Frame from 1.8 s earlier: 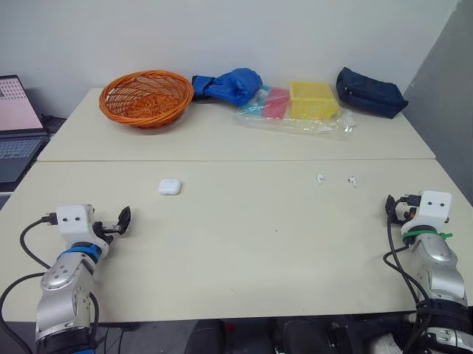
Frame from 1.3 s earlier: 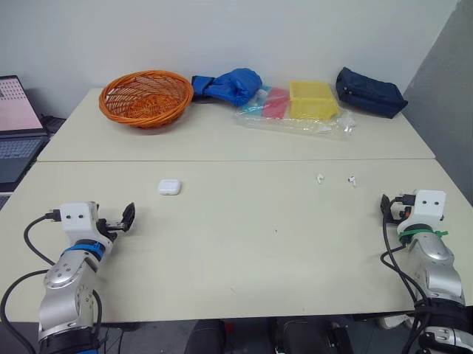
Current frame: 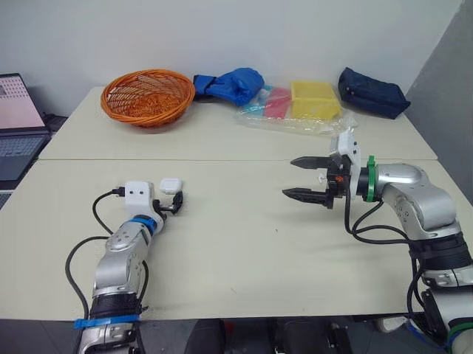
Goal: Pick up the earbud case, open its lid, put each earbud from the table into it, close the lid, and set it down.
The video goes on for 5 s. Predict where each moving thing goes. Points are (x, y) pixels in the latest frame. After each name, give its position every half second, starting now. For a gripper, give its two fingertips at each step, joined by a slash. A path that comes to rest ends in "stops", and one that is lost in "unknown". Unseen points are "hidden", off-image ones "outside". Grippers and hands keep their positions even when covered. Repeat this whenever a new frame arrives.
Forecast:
white earbud case: (170, 187) (170, 187) (167, 182) (213, 158) (225, 156) (228, 160) (238, 162) (242, 166) (229, 175) stops
left gripper: (181, 191)/(140, 192) (185, 186)/(149, 187) (177, 184)/(156, 180) (220, 171)/(213, 145) (230, 170)/(228, 141) (232, 173)/(233, 145) (227, 175)/(225, 136) (222, 176)/(220, 135) (219, 178)/(223, 157) (222, 180)/(225, 162) (224, 182)/(227, 165)
right gripper: (282, 191)/(290, 162) (284, 192)/(292, 163) (283, 190)/(292, 163) (238, 177)/(248, 154) (222, 174)/(232, 156) (218, 171)/(225, 159) (229, 172)/(235, 161) (234, 175)/(240, 164) (222, 184)/(229, 171) stops

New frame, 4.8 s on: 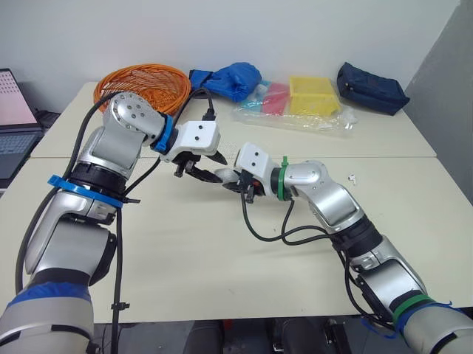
white earbud case: (227, 177) (228, 177) (229, 178) (229, 172) (235, 165) (243, 168) (242, 167) (244, 166) (230, 154) (205, 136) (203, 132)
left gripper: (223, 181)/(227, 164) (225, 183)/(227, 166) (227, 184)/(227, 169) (230, 178)/(228, 166) (239, 172)/(234, 161) (248, 175)/(241, 165) (247, 175)/(241, 164) (249, 175)/(242, 164) (237, 163)/(228, 154) (215, 144)/(205, 137) (213, 140)/(202, 134)
right gripper: (222, 185)/(228, 173) (224, 188)/(231, 171) (226, 190)/(233, 170) (237, 183)/(245, 156) (246, 168)/(257, 135) (243, 166)/(253, 134) (245, 167)/(255, 136) (250, 160)/(260, 132) (277, 156)/(294, 138) (308, 170)/(329, 162) (314, 177)/(325, 173)

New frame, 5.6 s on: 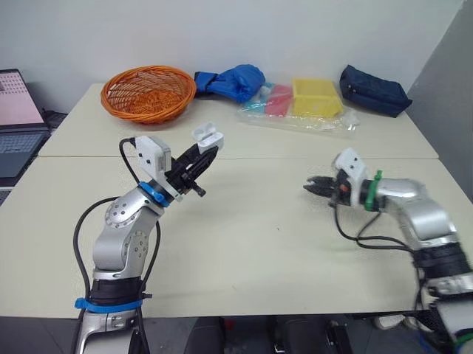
white earbud case: (208, 139) (213, 144) (215, 146) (215, 146) (215, 147) (215, 148) (223, 149) (230, 148) (232, 145) stops
white earbud: (310, 184) (371, 216) (409, 238) (410, 241) (409, 241) (404, 239) (305, 180) (234, 139) (226, 136) (231, 139) (231, 143)
left gripper: (218, 147)/(207, 140) (222, 152)/(211, 146) (224, 154)/(213, 148) (224, 154)/(213, 148) (223, 155)/(212, 149) (224, 156)/(213, 150) (231, 158)/(220, 151) (239, 157)/(228, 150) (242, 153)/(231, 147) stops
right gripper: (303, 187)/(307, 179) (365, 220)/(366, 212) (404, 246)/(402, 231) (407, 253)/(406, 233) (407, 250)/(408, 234) (401, 245)/(403, 234) (300, 186)/(305, 177) (228, 143)/(234, 135) (220, 139)/(227, 133) (227, 142)/(235, 135) (231, 143)/(244, 130)

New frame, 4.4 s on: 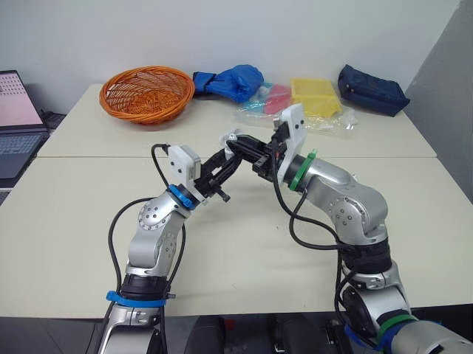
white earbud: (231, 139) (231, 143) (231, 147) (229, 148) (228, 148) (227, 146) (228, 145) (231, 148) (233, 152) stops
white earbud: (353, 178) hidden hidden hidden (353, 178) (354, 179) (356, 181) (403, 224) (415, 238) (416, 241) (416, 242)
right gripper: (226, 142)/(234, 136) (230, 143)/(242, 131) (235, 144)/(251, 126) (273, 157)/(297, 143) (335, 178)/(367, 174) (340, 179)/(364, 176) (350, 181)/(359, 179) (399, 229)/(401, 221) (411, 244)/(410, 233) (412, 249)/(409, 232) (418, 250)/(409, 231)

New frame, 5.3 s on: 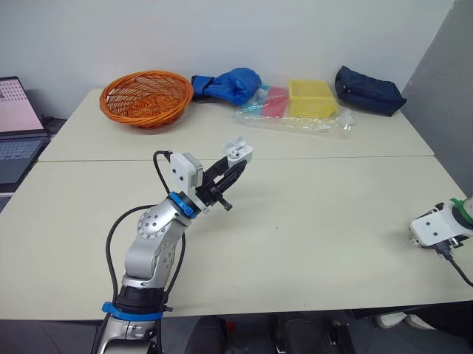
white earbud: (415, 241) (416, 243) (414, 241) (391, 228) (309, 157) (264, 124) (246, 131) (244, 135) (244, 140) (242, 145) hidden
right gripper: (421, 248)/(409, 229) (420, 248)/(405, 230) (416, 245)/(404, 232) (391, 231)/(387, 225) (305, 160)/(308, 153) (258, 126)/(265, 121) (240, 132)/(248, 127) (239, 135)/(246, 130) (238, 139)/(250, 130) (236, 144)/(254, 130) (239, 145)/(251, 135)

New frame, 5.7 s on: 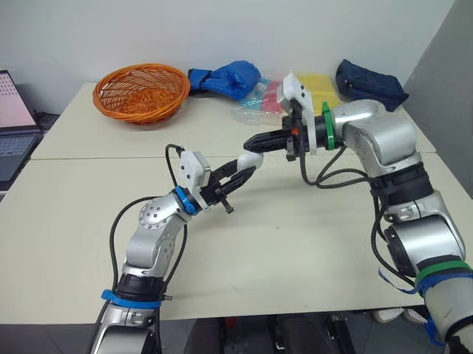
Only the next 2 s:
white earbud case: (250, 161) (247, 177) (244, 194) (241, 210) (231, 212)
left gripper: (256, 167)/(245, 159) (254, 181)/(246, 175) (253, 196)/(247, 191) (252, 210)/(248, 206) (177, 215)/(170, 212)
right gripper: (243, 147)/(247, 142) (256, 170)/(259, 155) (269, 193)/(271, 168) (282, 217)/(284, 181) (290, 212)/(293, 179)

